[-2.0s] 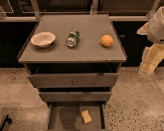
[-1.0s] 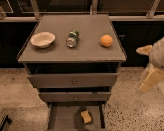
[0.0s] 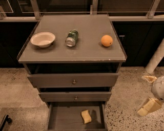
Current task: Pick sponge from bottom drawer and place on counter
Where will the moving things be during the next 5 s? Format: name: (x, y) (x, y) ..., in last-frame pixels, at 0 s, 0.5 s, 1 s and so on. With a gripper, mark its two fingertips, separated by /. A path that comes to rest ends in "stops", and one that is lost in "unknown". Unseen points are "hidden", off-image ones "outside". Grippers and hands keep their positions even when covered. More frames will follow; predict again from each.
robot gripper: (137, 115)/(142, 77) (127, 124)/(137, 91) (111, 130)/(123, 106) (110, 130)/(125, 106) (106, 129)/(123, 106) (101, 125)/(119, 105) (98, 123)/(117, 104) (96, 123)/(115, 104) (92, 121)/(111, 105) (90, 120)/(107, 105) (87, 122)/(103, 105)

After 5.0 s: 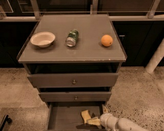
robot gripper: (87, 122)/(103, 105) (84, 123)/(99, 107) (80, 125)/(96, 109) (79, 125)/(94, 111) (80, 123)/(95, 110) (80, 121)/(95, 110) (78, 122)/(93, 111) (76, 122)/(91, 111) stops

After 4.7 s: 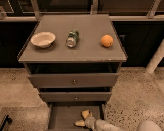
yellow sponge: (87, 116) (87, 116) (87, 116) (87, 116) (86, 116) (90, 113) (93, 112) (94, 110) (95, 109) (94, 109) (93, 110)
robot gripper: (75, 124)/(91, 112) (76, 122)/(91, 112) (78, 120)/(91, 112) (79, 119)/(91, 112) (81, 117)/(90, 112) (86, 114)/(93, 110) (89, 113)/(96, 109) (90, 111)/(97, 108) (91, 110)/(98, 107) (91, 110)/(97, 107) (89, 111)/(96, 107)

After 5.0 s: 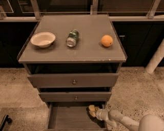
yellow sponge: (93, 110) (92, 111) (91, 112) (94, 114) (95, 114) (92, 113) (91, 111) (91, 109) (91, 107) (91, 97) (89, 85)
robot gripper: (89, 111)/(96, 107) (88, 113)/(94, 108) (87, 115)/(93, 108) (90, 117)/(96, 110) (91, 118)/(97, 110) (87, 118)/(93, 108) (86, 116)/(92, 105) (87, 115)/(92, 102) (87, 113)/(92, 101) (88, 103)/(92, 90) (86, 94)/(89, 78)

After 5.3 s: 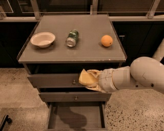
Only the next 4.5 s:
yellow sponge: (88, 78) (89, 75) (90, 62) (90, 50) (89, 43) (87, 39) (84, 40) (84, 42) (84, 44) (84, 45)
robot gripper: (86, 87)/(88, 71) (86, 84)/(88, 67) (88, 71)/(88, 54) (89, 59)/(88, 41) (88, 52)/(87, 35) (86, 47)/(86, 32) (82, 48)/(83, 33) (82, 50)/(83, 36) (82, 52)/(83, 38) (82, 53)/(83, 39)

